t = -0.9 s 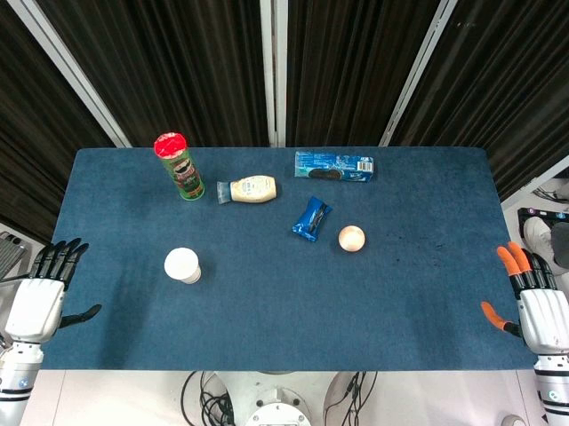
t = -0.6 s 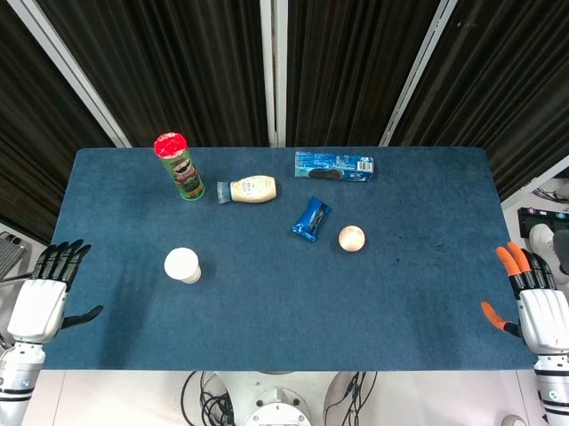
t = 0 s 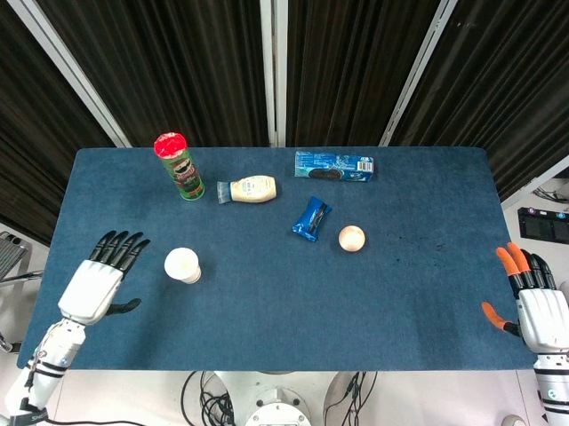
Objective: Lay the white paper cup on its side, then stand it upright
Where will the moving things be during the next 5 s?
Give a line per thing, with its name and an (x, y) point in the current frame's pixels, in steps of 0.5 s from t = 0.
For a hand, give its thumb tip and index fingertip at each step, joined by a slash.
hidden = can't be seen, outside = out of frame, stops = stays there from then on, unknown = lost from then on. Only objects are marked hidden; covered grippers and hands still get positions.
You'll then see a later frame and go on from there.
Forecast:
white paper cup: (182, 265) (182, 265) (182, 265) (182, 265) (188, 266) (200, 261) (198, 262) (198, 268) stops
left robot hand: (140, 301)/(149, 241) (180, 296)/(213, 249) (188, 282)/(211, 246) (188, 280)/(205, 257) (192, 280)/(207, 258) (201, 275)/(205, 247) (200, 278)/(200, 248) (201, 285)/(203, 252) (200, 287)/(203, 247) (197, 287)/(204, 245) (197, 289)/(220, 257)

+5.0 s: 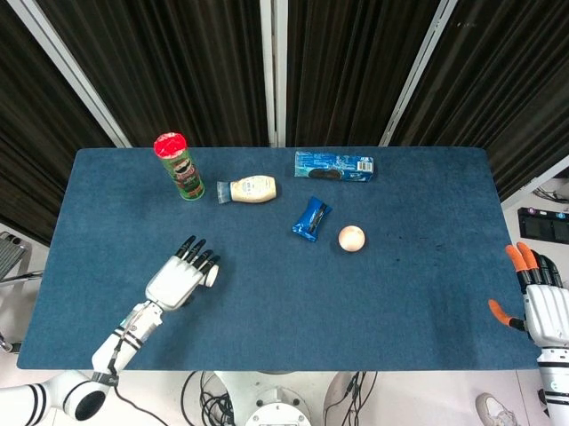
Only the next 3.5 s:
white paper cup: (196, 270) (196, 270) (203, 265) (205, 256) (188, 251) stops
left robot hand: (197, 289)/(220, 257) (197, 285)/(214, 262) (207, 280)/(219, 253) (214, 270)/(219, 241) (196, 261)/(191, 232) (197, 266)/(196, 233) (179, 268)/(175, 216) (103, 290)/(97, 232)

